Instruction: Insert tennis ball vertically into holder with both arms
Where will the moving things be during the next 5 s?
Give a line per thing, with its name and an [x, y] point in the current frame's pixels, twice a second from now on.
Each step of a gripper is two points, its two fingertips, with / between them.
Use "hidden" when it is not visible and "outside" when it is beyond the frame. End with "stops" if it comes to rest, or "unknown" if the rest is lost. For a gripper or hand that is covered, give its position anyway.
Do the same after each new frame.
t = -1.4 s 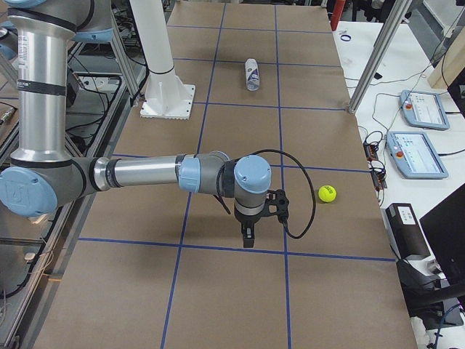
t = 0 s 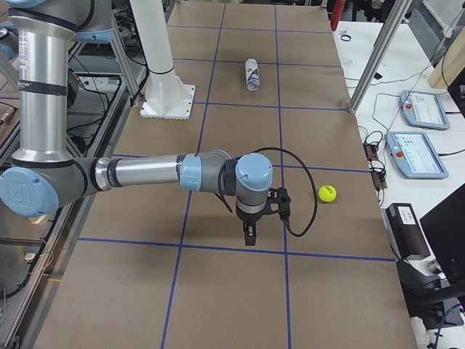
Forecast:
robot's left gripper: outside/[272, 1] [280, 21]/[267, 25] [269, 45]/[254, 48] [260, 63]/[244, 67] [258, 69]/[243, 72] [259, 74]/[244, 77] [259, 80]/[244, 82] stops

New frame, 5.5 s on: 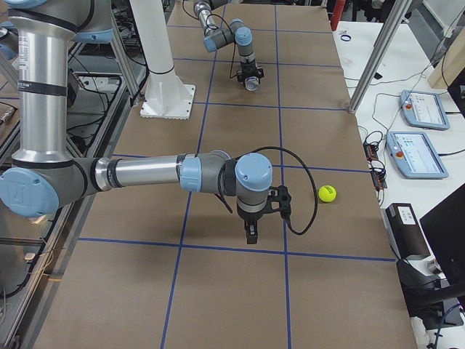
clear tennis ball can: [251, 75] [256, 71] [262, 67] [267, 63] [271, 66] [275, 69] [275, 73] [273, 77] [271, 80] [271, 83] [270, 84]
robot's left gripper: [258, 84]/[244, 86] [259, 83]/[246, 86] [269, 69]/[256, 74] [279, 57]/[267, 64] [288, 47]/[279, 53] [285, 48]/[277, 53] [275, 57]/[267, 62] [275, 61]/[268, 67] [276, 62]/[268, 69] [276, 65]/[268, 72] [275, 64]/[266, 73]
robot's right gripper: [248, 212]/[251, 238] [249, 211]/[251, 237] [249, 209]/[252, 236] [252, 207]/[256, 233] [255, 204]/[259, 231] stops

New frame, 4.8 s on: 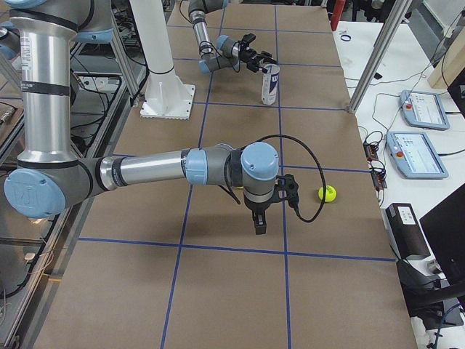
robot's left gripper: [275, 65]/[267, 73] [275, 64]/[266, 72] [278, 53]/[268, 60] [280, 32]/[270, 39] [286, 24]/[278, 32] [290, 22]/[282, 30] [297, 22]/[290, 31] [303, 24]/[299, 33] [301, 29]/[296, 37] [291, 34]/[287, 43] [277, 54]/[273, 62]
robot's right gripper: [255, 202]/[259, 229] [255, 202]/[259, 228] [255, 202]/[259, 228] [260, 200]/[265, 226] [272, 177]/[281, 199] [271, 155]/[275, 174] [262, 155]/[264, 174] [260, 157]/[262, 176] [259, 158]/[261, 177] [258, 159]/[260, 178] [256, 161]/[258, 180]

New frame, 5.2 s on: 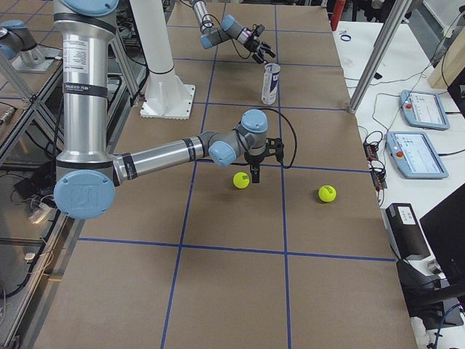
yellow tennis ball: [241, 180] [241, 180] [241, 180] [244, 177] [248, 172] [253, 167] [256, 162] [259, 157] [261, 154] [262, 152] [264, 149]
robot's left gripper: [274, 58]/[269, 66] [273, 59]/[268, 68] [273, 59]/[268, 67] [273, 59]/[268, 67] [273, 59]/[268, 67] [267, 63]/[262, 71] [260, 71]/[254, 79] [263, 77]/[256, 86] [264, 77]/[258, 87] [266, 77]/[260, 86] [269, 79]/[263, 88]
robot's right gripper: [254, 163]/[256, 181] [243, 164]/[245, 182] [238, 169]/[241, 186] [238, 171]/[242, 187] [244, 172]/[247, 185] [251, 162]/[254, 176] [255, 156]/[258, 169] [258, 151]/[261, 164] [261, 146]/[263, 160] stops

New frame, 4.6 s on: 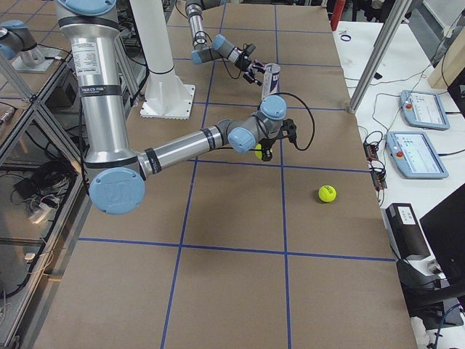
yellow tennis ball: [262, 151] [265, 148] [267, 144] [271, 132] [277, 106] [274, 85] [272, 64] [272, 58] [273, 60] [274, 61] [272, 73]
robot's left gripper: [267, 77]/[261, 86] [270, 79]/[264, 89] [273, 79]/[267, 89] [273, 84]/[268, 94] stops
robot's right gripper: [262, 145]/[264, 159] [262, 145]/[264, 159] [264, 140]/[267, 153] [269, 126]/[272, 140] [275, 98]/[278, 112] [274, 71]/[276, 84] [272, 56]/[274, 68] [269, 51]/[271, 62] [272, 52]/[274, 63] [273, 58]/[276, 68] [272, 59]/[274, 70]

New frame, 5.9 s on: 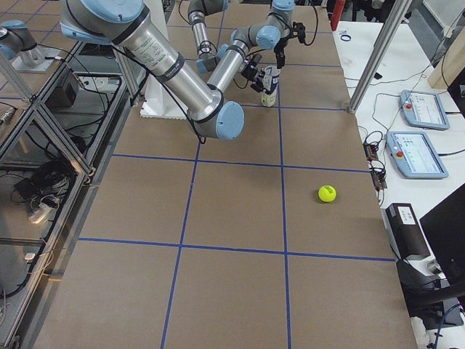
yellow tennis ball: [327, 193] [327, 193] [327, 193] [327, 193] [327, 193] [327, 193] [330, 185] [336, 168] [335, 144] [311, 93] [298, 66]
robot's right gripper: [276, 54]/[279, 69] [295, 73]/[300, 88] [311, 101]/[319, 115] [330, 146]/[343, 159] [332, 181]/[347, 193] [324, 186]/[339, 197] [320, 189]/[334, 201] [328, 186]/[338, 195] [335, 139]/[344, 149] [311, 78]/[314, 90] [288, 56]/[289, 67]

